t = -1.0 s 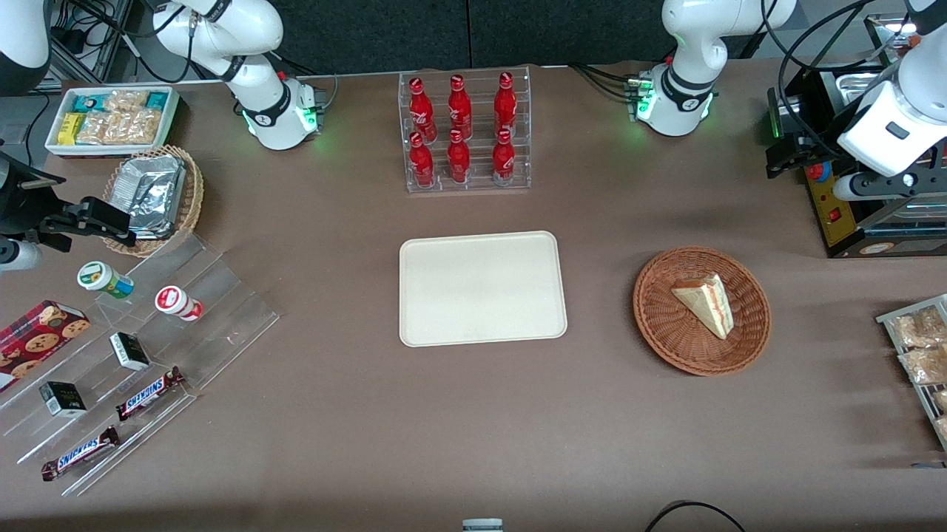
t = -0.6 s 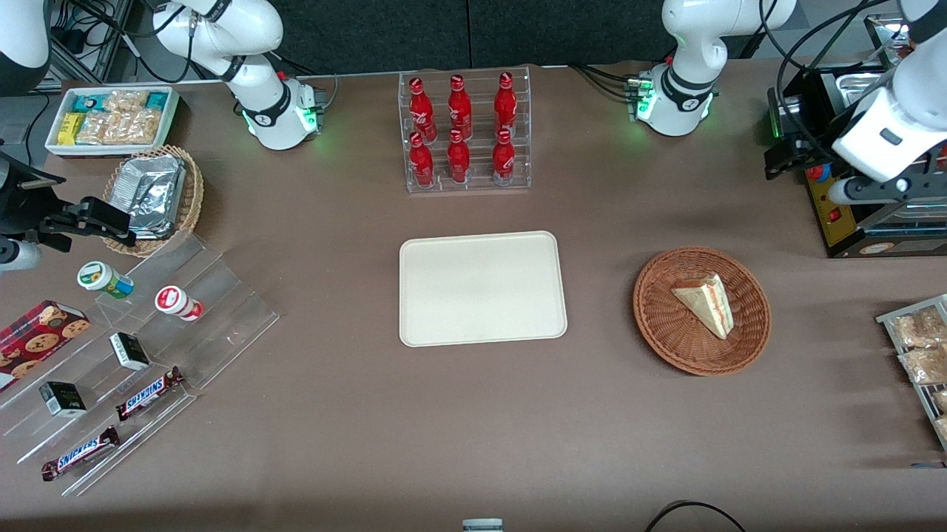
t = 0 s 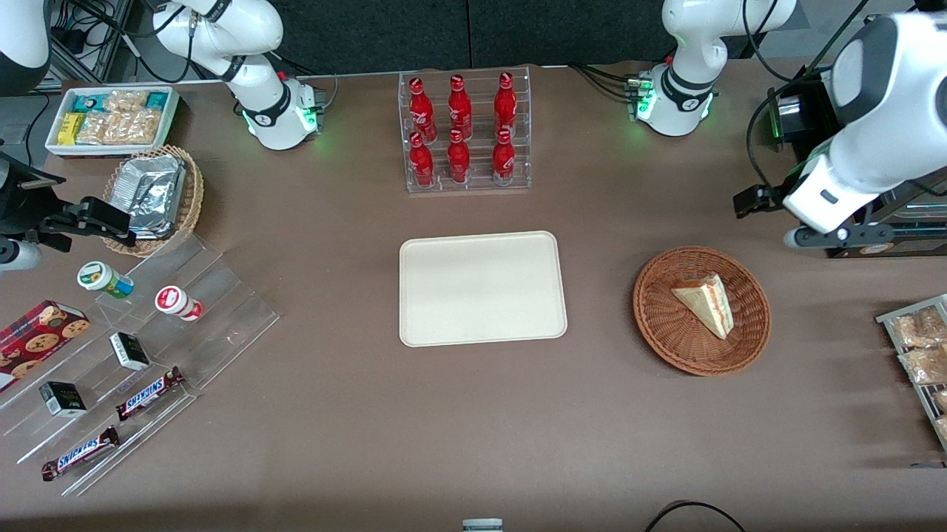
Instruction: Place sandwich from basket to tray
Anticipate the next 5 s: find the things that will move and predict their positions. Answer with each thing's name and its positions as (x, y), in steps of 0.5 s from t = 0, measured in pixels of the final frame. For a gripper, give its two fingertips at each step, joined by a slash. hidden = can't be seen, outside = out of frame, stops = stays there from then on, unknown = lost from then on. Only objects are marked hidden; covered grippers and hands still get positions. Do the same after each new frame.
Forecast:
triangular sandwich: (707, 303) (707, 303) (707, 303) (707, 303) (707, 303) (708, 303) (713, 304) (703, 296) (622, 287) (544, 289) (501, 291)
gripper: (740, 213)/(794, 210) (719, 243)/(765, 235) (712, 276)/(749, 257) (704, 290)/(737, 268) (697, 299)/(729, 278) (697, 300)/(720, 283) (710, 294)/(718, 287) (703, 281)/(709, 277) (622, 264)/(630, 262) (538, 265)/(546, 265) (498, 270)/(504, 270)

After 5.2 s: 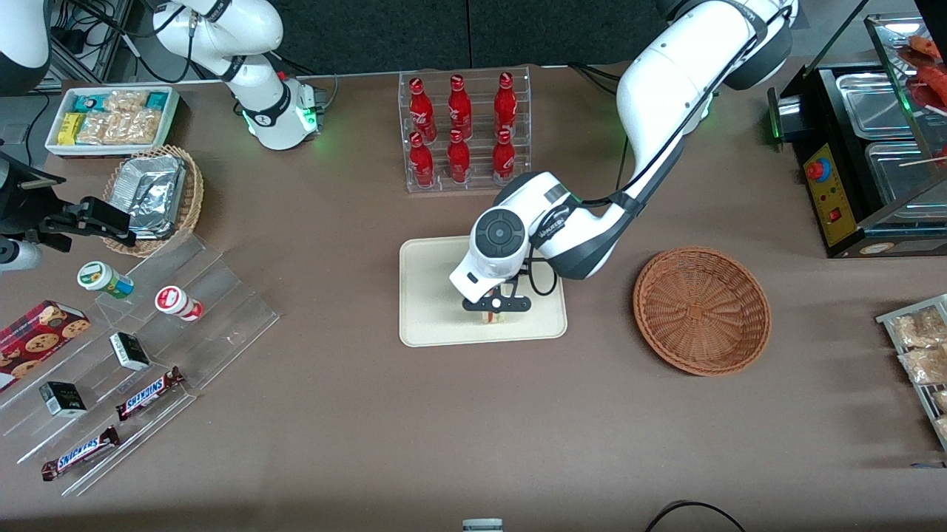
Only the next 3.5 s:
gripper: (493, 275)/(500, 275) (482, 273)/(488, 273) (481, 278)/(488, 278) (469, 280)/(497, 280) (469, 281)/(512, 279) (519, 297)/(563, 291) (583, 296)/(629, 292) (653, 273)/(704, 270)

